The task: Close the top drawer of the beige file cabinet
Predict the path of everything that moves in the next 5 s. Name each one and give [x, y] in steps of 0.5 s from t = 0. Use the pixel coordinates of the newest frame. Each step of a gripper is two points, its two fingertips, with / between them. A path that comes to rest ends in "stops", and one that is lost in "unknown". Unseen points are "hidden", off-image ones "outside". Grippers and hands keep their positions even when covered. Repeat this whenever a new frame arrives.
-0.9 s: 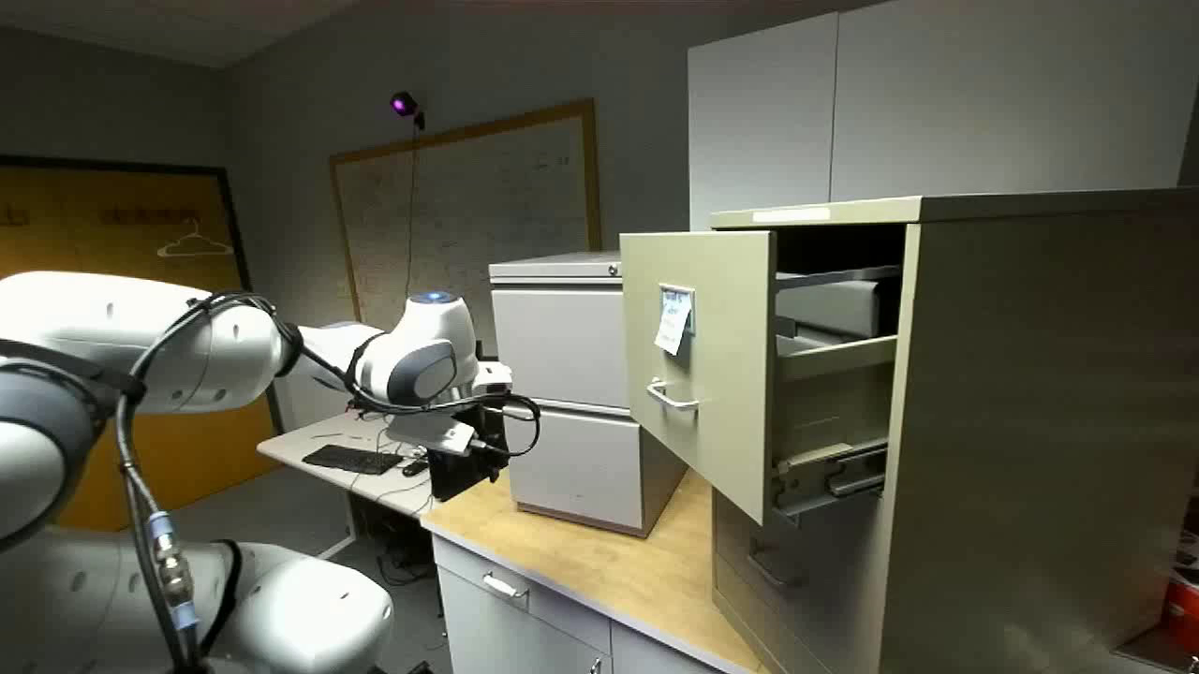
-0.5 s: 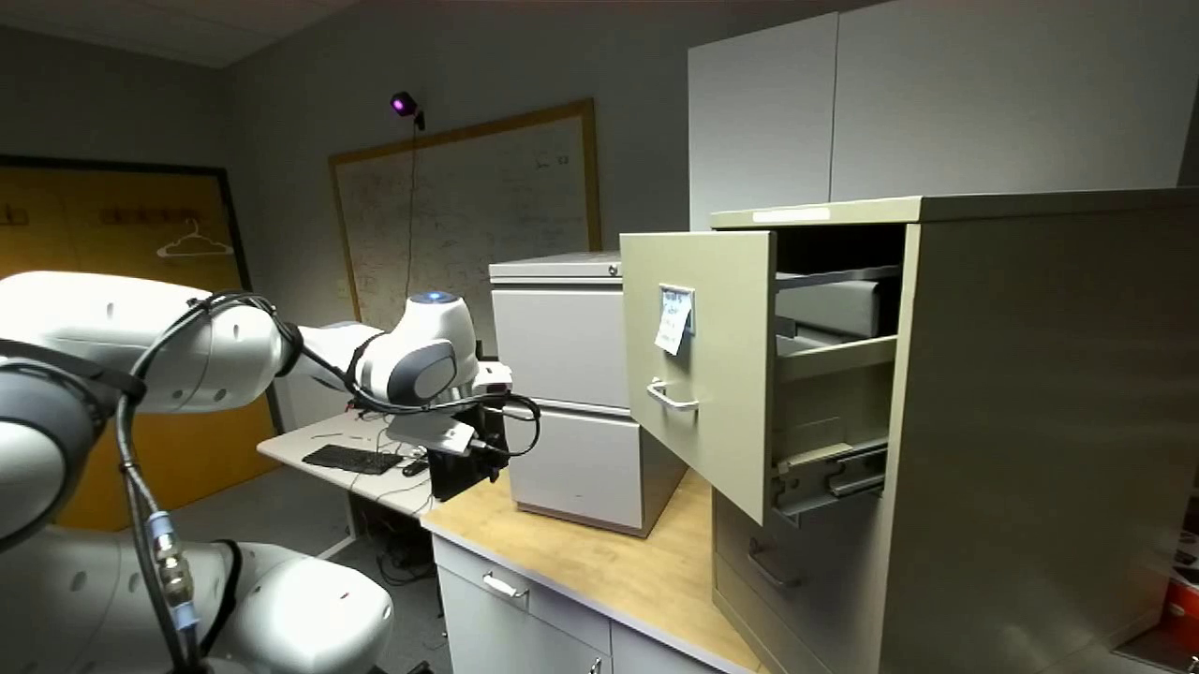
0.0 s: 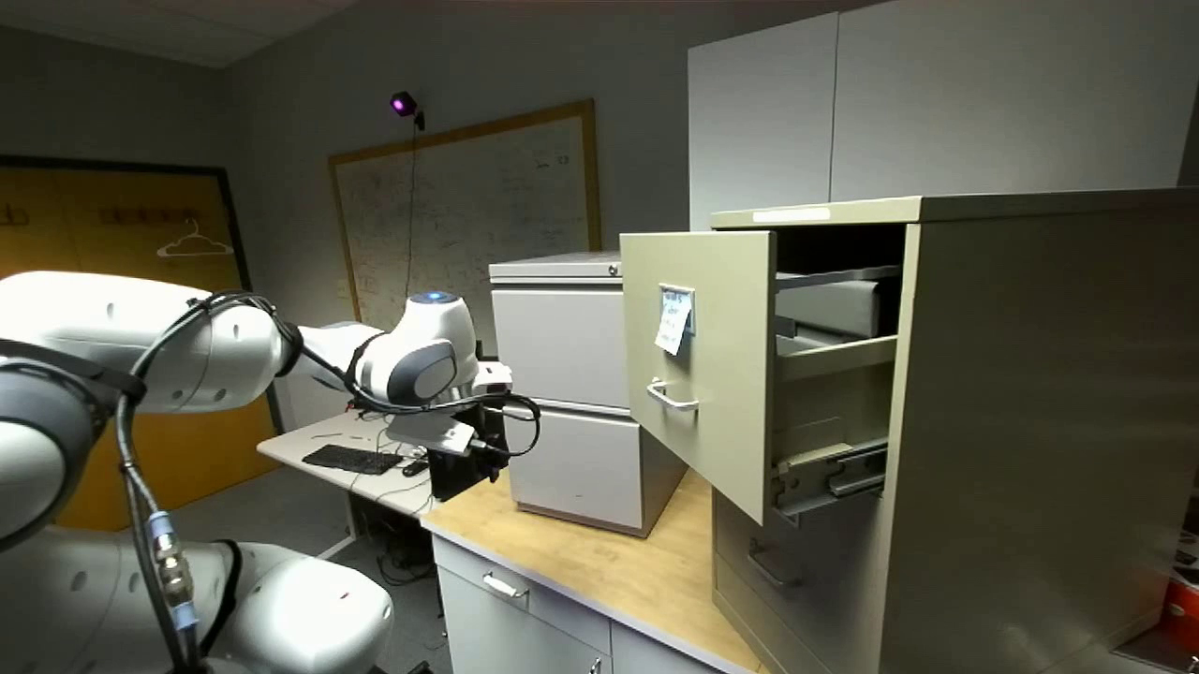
beige file cabinet drawer with paper note: [746, 365] [746, 365] [746, 365] [746, 365] [746, 365] [746, 365] [751, 364] [760, 361] [769, 358] [781, 353] [790, 349]
gripper: [492, 478]/[451, 467] [508, 464]/[468, 453] [539, 429]/[516, 423] [557, 389]/[556, 388] [584, 350]/[584, 350] [603, 326]/[603, 326] [621, 312]/[621, 312] [641, 302]/[641, 302] [662, 299]/[662, 299] [683, 297]/[683, 297] [693, 299]/[693, 299]

